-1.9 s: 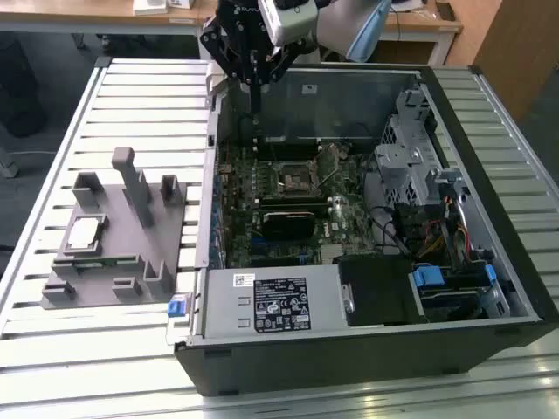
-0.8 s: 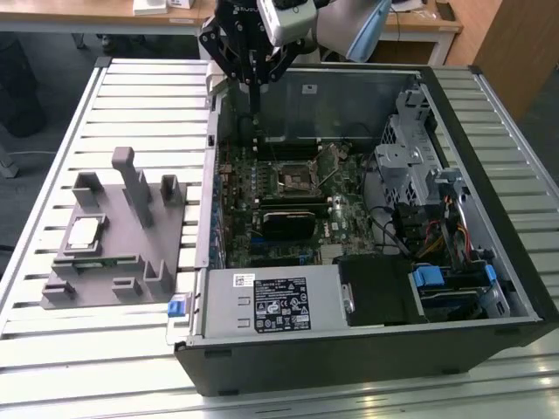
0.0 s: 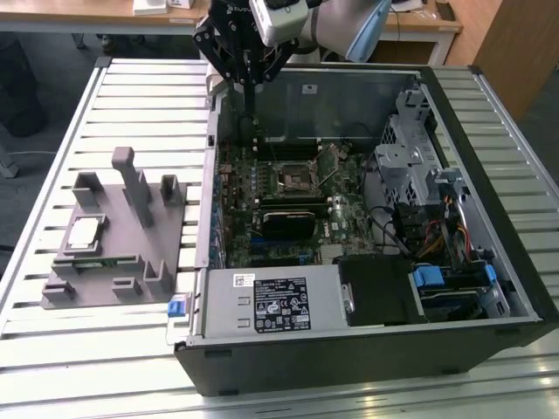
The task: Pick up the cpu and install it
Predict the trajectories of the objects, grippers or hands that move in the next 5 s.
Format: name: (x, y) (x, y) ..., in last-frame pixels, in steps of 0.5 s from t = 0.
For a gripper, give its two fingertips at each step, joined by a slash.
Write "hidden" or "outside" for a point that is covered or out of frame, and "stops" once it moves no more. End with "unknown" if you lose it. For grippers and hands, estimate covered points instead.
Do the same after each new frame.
black two-finger robot gripper: (248, 113)/(252, 113) (244, 113)/(249, 113) (240, 113)/(245, 113) (236, 113)/(241, 113) (231, 113)/(237, 113) (226, 113)/(231, 113) (219, 113)/(224, 113) (215, 113)/(220, 113) (210, 113)/(216, 113) (207, 113)/(212, 113) (203, 114)/(208, 114)

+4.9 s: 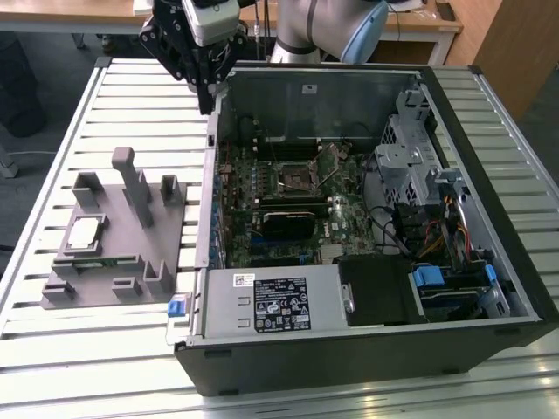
black two-finger robot gripper: (204, 113)/(209, 113) (199, 114)/(204, 114) (193, 114)/(198, 114) (187, 114)/(193, 114) (181, 114)/(186, 114) (173, 114)/(178, 114) (166, 114)/(171, 114) (159, 114)/(165, 114) (153, 115)/(158, 115) (147, 115)/(152, 115) (139, 115)/(144, 115)

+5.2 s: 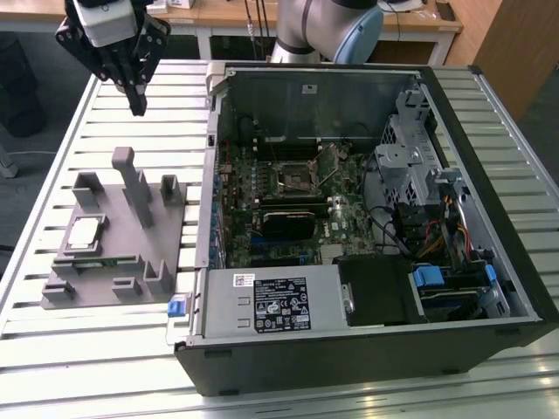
black two-finger robot gripper: (136, 115)/(141, 115) (128, 116)/(134, 116) (122, 118)/(127, 118) (118, 124)/(124, 123) (112, 126)/(118, 126) (104, 127)/(110, 127) (95, 128)/(100, 128) (84, 128)/(89, 128) (72, 128)/(78, 128) (61, 129)/(66, 129) (50, 129)/(55, 129)

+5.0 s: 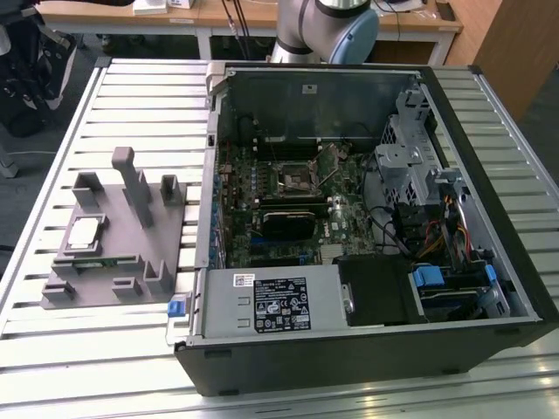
black two-finger robot gripper: (50, 129)/(55, 129) (40, 132)/(45, 132) (33, 137)/(38, 137) (27, 142)/(33, 142) (23, 146)/(29, 146) (23, 149)/(28, 149) (23, 152)/(28, 152) (23, 154)/(29, 154) (24, 158)/(29, 158) (25, 162)/(30, 162) (28, 166)/(33, 166)

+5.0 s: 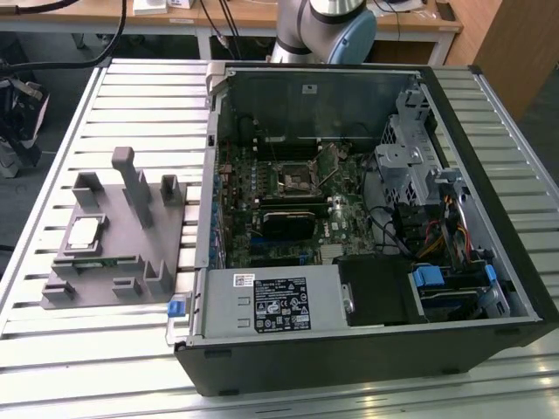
black two-finger robot gripper: (28, 166)/(33, 166) (31, 172)/(36, 172) (35, 177)/(40, 177) (38, 182)/(43, 182) (41, 187)/(46, 187) (43, 192)/(49, 192) (44, 196)/(56, 196) (41, 201)/(65, 201) (38, 205)/(73, 205) (39, 207)/(76, 207) (40, 210)/(79, 210)

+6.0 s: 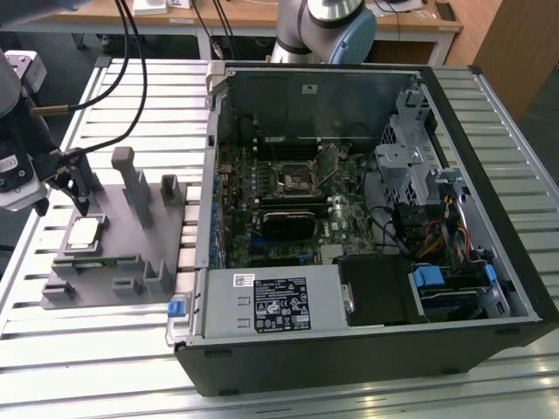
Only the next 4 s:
black two-finger robot gripper: (42, 215)/(85, 215) (44, 218)/(87, 217) (47, 221)/(89, 221) (50, 224)/(91, 223) (52, 226)/(92, 225) (53, 228)/(94, 227) (55, 230)/(95, 229) (57, 231)/(96, 230) (58, 233)/(98, 232)

